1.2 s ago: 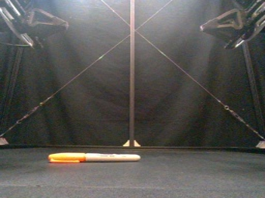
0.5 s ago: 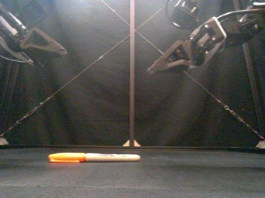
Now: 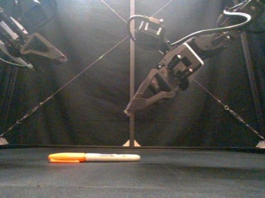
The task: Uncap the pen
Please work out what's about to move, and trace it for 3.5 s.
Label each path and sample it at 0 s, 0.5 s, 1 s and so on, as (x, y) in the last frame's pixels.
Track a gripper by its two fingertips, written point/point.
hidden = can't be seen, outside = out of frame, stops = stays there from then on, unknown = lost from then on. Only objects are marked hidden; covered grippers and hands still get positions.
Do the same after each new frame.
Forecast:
white pen with orange cap: (94, 157) (94, 157) (94, 157) (99, 127) (105, 88) (107, 78) (109, 75) (110, 75)
robot's left gripper: (56, 56)/(55, 55) (61, 61)/(49, 48) (63, 64)/(49, 48) (74, 61)/(66, 45) (83, 72)/(80, 57) (85, 74)/(83, 59) (85, 75)/(84, 62) (85, 72)/(85, 65)
robot's right gripper: (133, 94)/(128, 99) (132, 124)/(128, 126) (128, 138)/(125, 139) (127, 127)/(126, 129) (126, 82)/(126, 86) (127, 74)/(127, 77) (129, 71)/(129, 74) (131, 74)/(131, 77)

